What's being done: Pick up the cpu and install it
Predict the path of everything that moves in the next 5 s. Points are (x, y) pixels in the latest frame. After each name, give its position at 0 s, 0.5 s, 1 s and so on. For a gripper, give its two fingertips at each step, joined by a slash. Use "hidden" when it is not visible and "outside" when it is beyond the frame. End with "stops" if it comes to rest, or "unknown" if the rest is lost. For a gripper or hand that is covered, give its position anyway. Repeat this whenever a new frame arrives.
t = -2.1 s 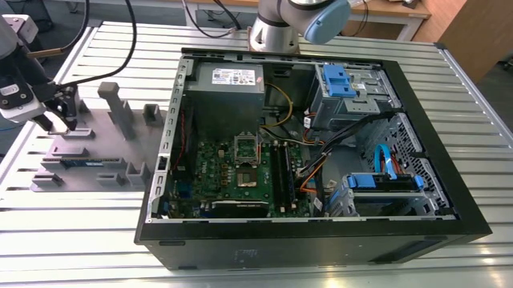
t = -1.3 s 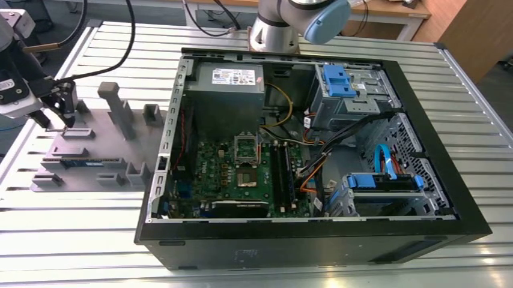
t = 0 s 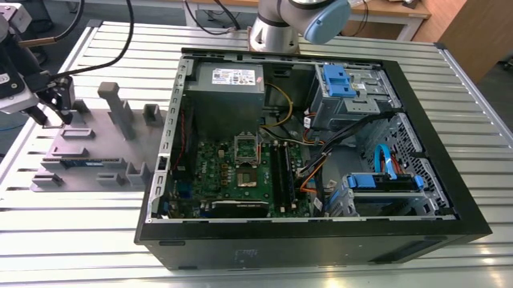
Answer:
square silver CPU chip: (53, 122) (51, 119) (49, 117) (49, 117) (48, 116) (48, 115) (47, 114) (46, 113) (43, 109) (40, 104) (36, 100)
gripper: (76, 134)/(55, 135) (74, 132)/(53, 133) (72, 129)/(51, 130) (71, 127)/(50, 129) (70, 126)/(49, 128) (70, 126)/(49, 128) (70, 126)/(49, 128) (70, 126)/(48, 127) (68, 123)/(46, 125) (65, 119)/(43, 121) (61, 115)/(39, 116)

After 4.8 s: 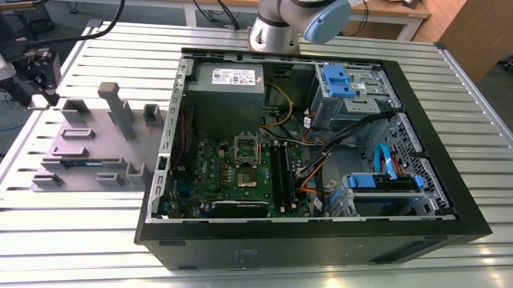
square silver CPU chip: (38, 102) (33, 97) (29, 92) (25, 87) (21, 83) (20, 81) (19, 80) (21, 80) (23, 80) (26, 80) (30, 81)
gripper: (63, 117)/(40, 118) (59, 112)/(36, 113) (56, 107)/(32, 109) (52, 102)/(28, 104) (49, 98)/(24, 100) (47, 96)/(23, 97) (47, 96)/(22, 97) (48, 96)/(23, 97) (50, 96)/(25, 97) (53, 96)/(28, 97) (56, 96)/(31, 97)

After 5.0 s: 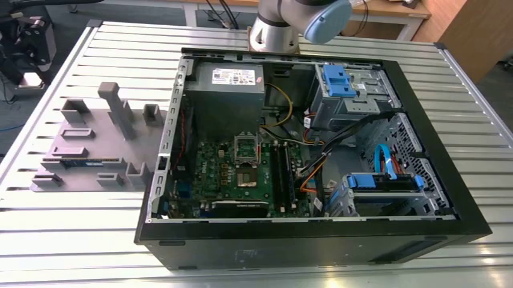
square silver CPU chip: (30, 81) (34, 81) (39, 81) (43, 81) (49, 81) (55, 82) (61, 82) (66, 82) (72, 82) (77, 82) (82, 83)
gripper: (56, 96)/(31, 97) (60, 96)/(35, 97) (64, 96)/(39, 97) (68, 96)/(44, 97) (73, 96)/(48, 97) (78, 96)/(53, 97) (83, 96)/(59, 97) (88, 96)/(64, 97) (94, 96)/(69, 97) (99, 96)/(75, 97) (105, 96)/(81, 97)

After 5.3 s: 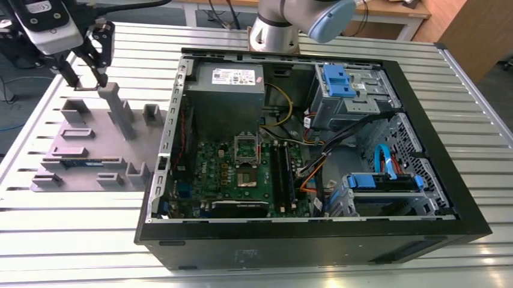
square silver CPU chip: (86, 83) (86, 81) (85, 79) (83, 75) (85, 74) (88, 74) (91, 74) (98, 75) (106, 75) (113, 76) (121, 76)
gripper: (108, 96)/(84, 97) (109, 95)/(85, 96) (106, 91)/(82, 92) (105, 88)/(80, 89) (105, 87)/(80, 89) (107, 87)/(82, 89) (111, 87)/(86, 89) (117, 87)/(92, 89) (124, 88)/(99, 89) (131, 88)/(107, 89) (138, 88)/(114, 89)

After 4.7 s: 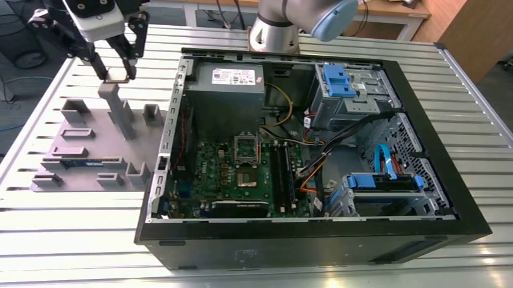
square silver CPU chip: (116, 76) (124, 76) (131, 77) (138, 77) (145, 77) (151, 77) (159, 78) (167, 78) (178, 79) (188, 80) (198, 80)
gripper: (134, 88)/(110, 89) (141, 88)/(116, 89) (147, 88)/(123, 89) (154, 88)/(130, 89) (161, 88)/(137, 89) (168, 88)/(144, 89) (174, 88)/(150, 89) (181, 88)/(157, 90) (191, 89)/(167, 90) (202, 89)/(178, 90) (212, 89)/(189, 90)

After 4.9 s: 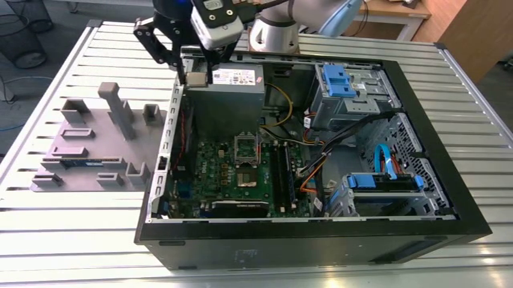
square silver CPU chip: (196, 80) (208, 81) (218, 81) (228, 82) (238, 83) (246, 83) (253, 84) (255, 84) (255, 86) (255, 92) (255, 102)
gripper: (210, 89)/(187, 90) (220, 89)/(197, 90) (229, 89)/(206, 91) (238, 90)/(216, 91) (248, 90)/(225, 91) (257, 90)/(235, 92) (265, 91)/(243, 92) (266, 91)/(244, 92) (266, 92)/(244, 93) (267, 98)/(244, 100) (267, 107)/(245, 108)

